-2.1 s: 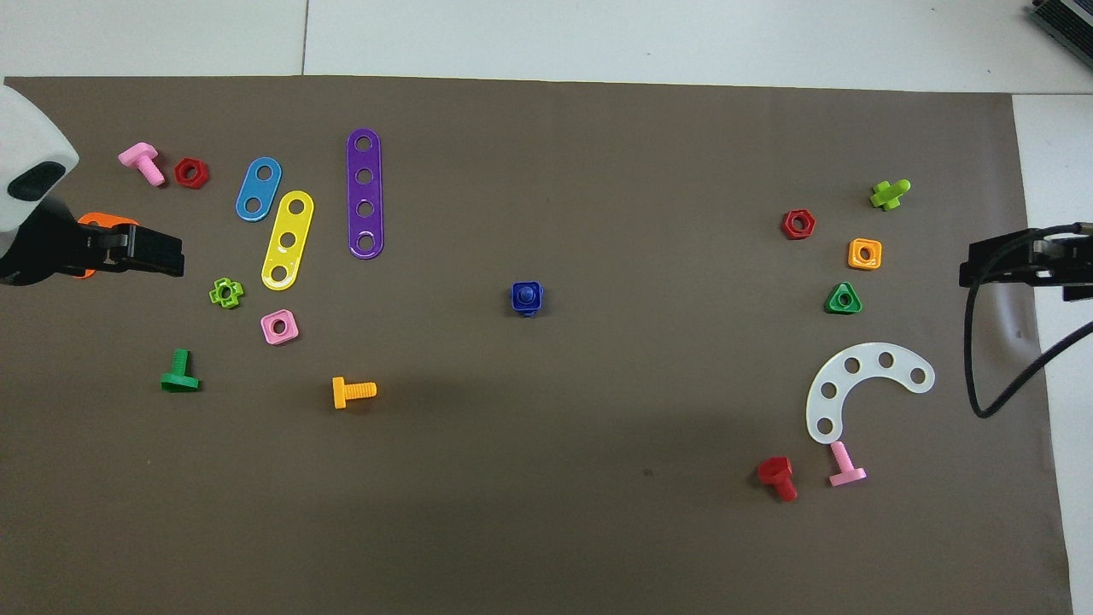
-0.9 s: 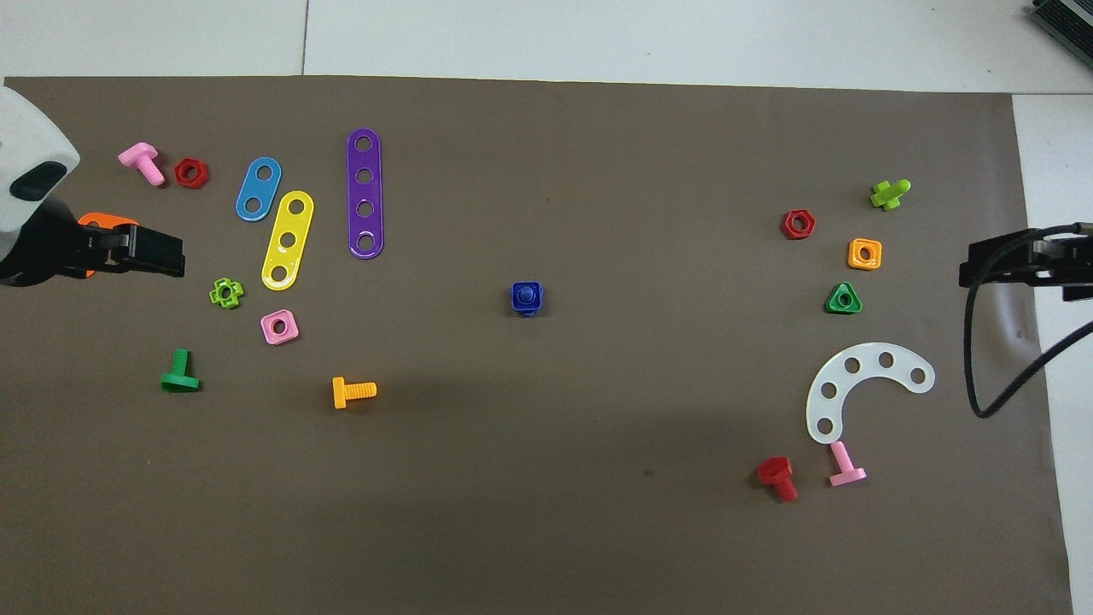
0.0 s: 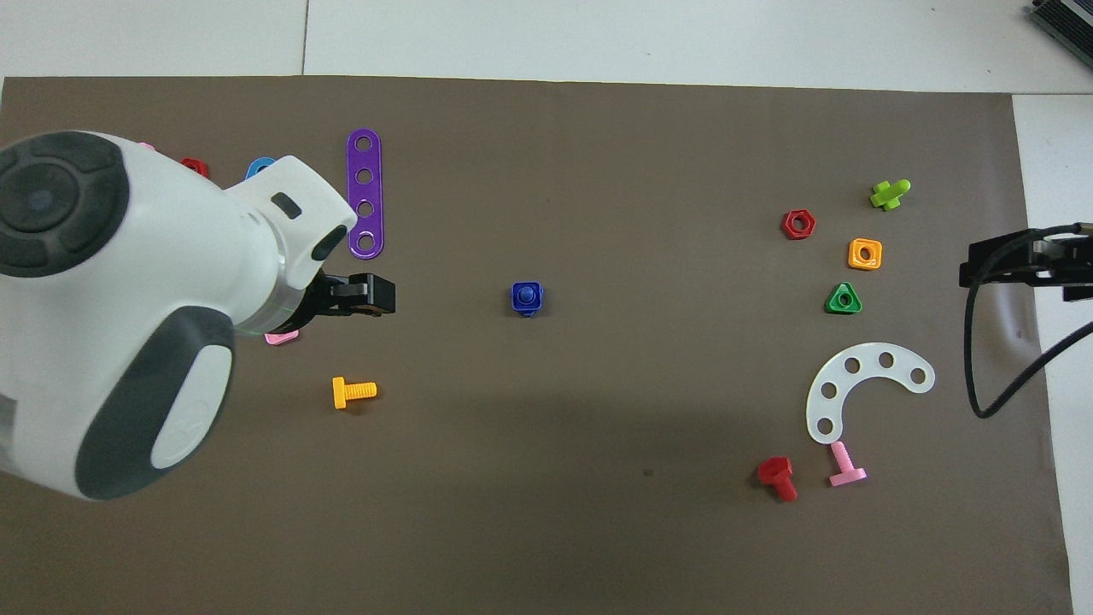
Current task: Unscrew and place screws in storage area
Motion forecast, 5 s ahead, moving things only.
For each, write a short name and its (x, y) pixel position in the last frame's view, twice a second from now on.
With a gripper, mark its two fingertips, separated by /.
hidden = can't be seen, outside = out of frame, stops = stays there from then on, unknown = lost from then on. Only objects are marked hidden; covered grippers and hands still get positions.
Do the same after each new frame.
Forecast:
robot's left gripper: (367, 302)/(280, 305) (493, 294)/(419, 304) (552, 292)/(489, 306) (552, 276)/(495, 288) (548, 279)/(496, 289) (547, 278)/(498, 287) stops

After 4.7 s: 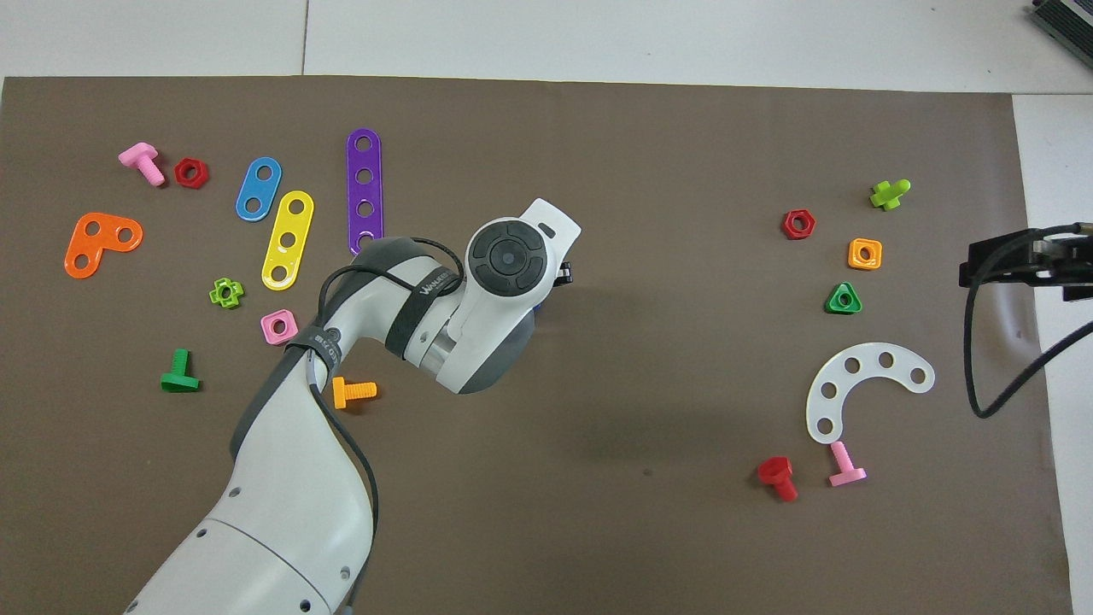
blue square nut: hidden (526, 297) hidden hidden hidden hidden hidden hidden (436, 257) (352, 279) (352, 297)
robot's left gripper: (541, 277)/(502, 284) (535, 284)/(496, 291) (538, 293)/(500, 301) (539, 292)/(503, 300) (537, 293)/(504, 301) (535, 294)/(506, 300) (534, 291)/(505, 297) (526, 270)/(495, 278) (432, 245)/(399, 250) (365, 277)/(334, 276) (355, 280)/(294, 274)

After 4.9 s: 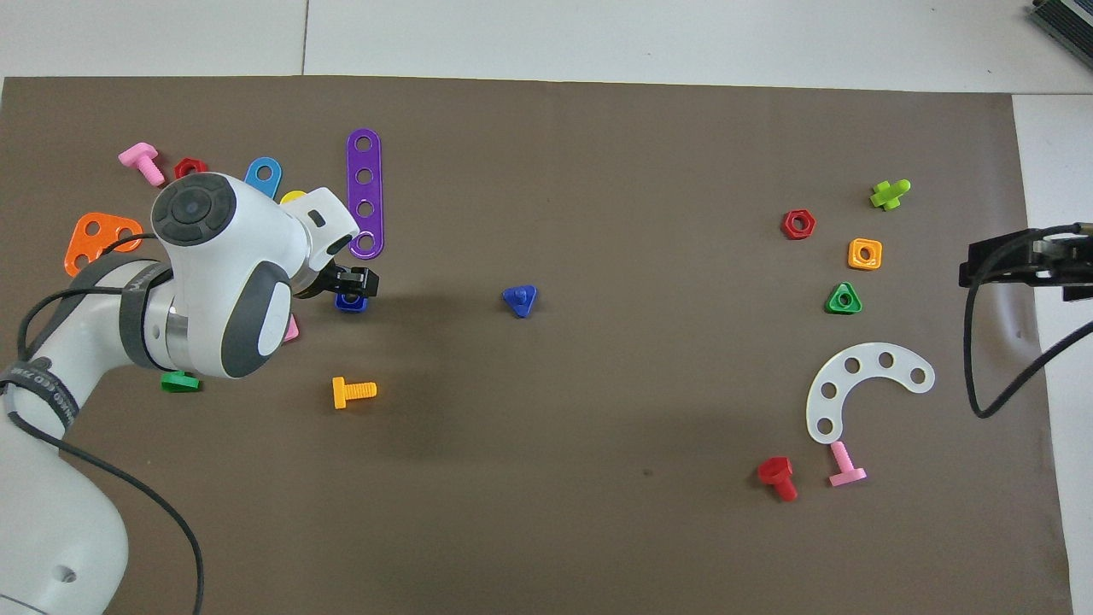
blue triangle-head screw: (519, 301) (519, 301) (519, 301) (519, 301) hidden hidden hidden hidden hidden (736, 263) (779, 278)
robot's left gripper: (360, 283)/(304, 278) (254, 241)/(175, 240) (157, 279)/(64, 282) (151, 288)/(56, 289) (150, 279)/(58, 271) (129, 275)/(36, 268) stops
robot's right gripper: (1068, 287)/(969, 274) (976, 271)/(881, 260) (746, 243)/(665, 237) (583, 264)/(518, 261) (559, 280)/(504, 280) (547, 287)/(507, 288) (544, 289)/(511, 289) (533, 289)/(521, 290) (540, 283)/(527, 283) (719, 245)/(705, 243) (809, 269)/(797, 268)

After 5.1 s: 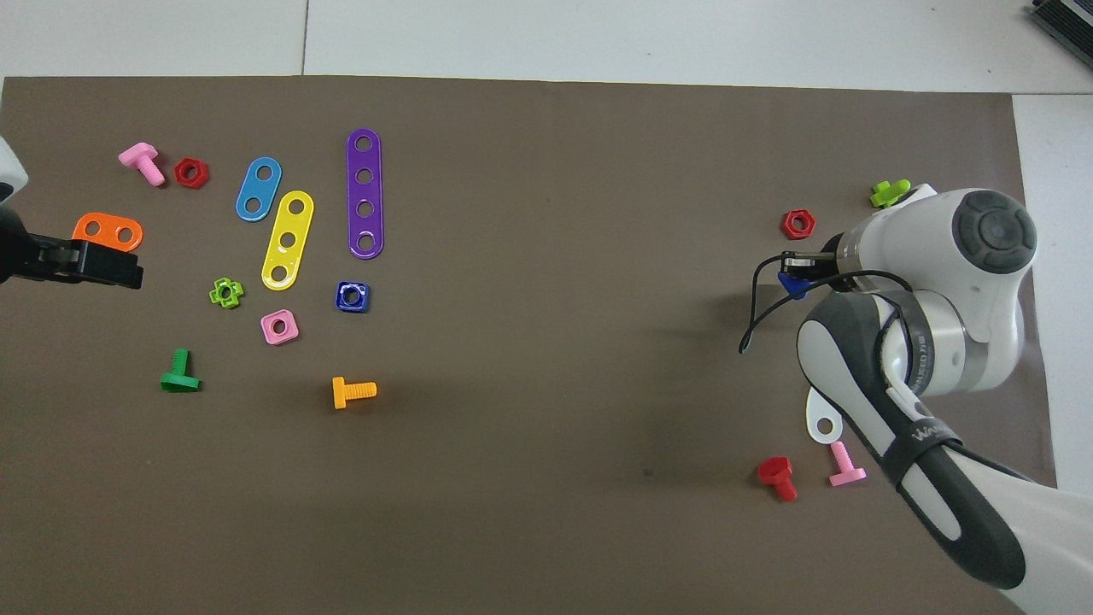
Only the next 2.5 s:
robot's right gripper: (809, 277)/(797, 276) (815, 287)/(788, 284) (875, 254)/(810, 245) (1030, 312)/(943, 294) (1075, 313)/(977, 299) (1081, 303)/(981, 295)

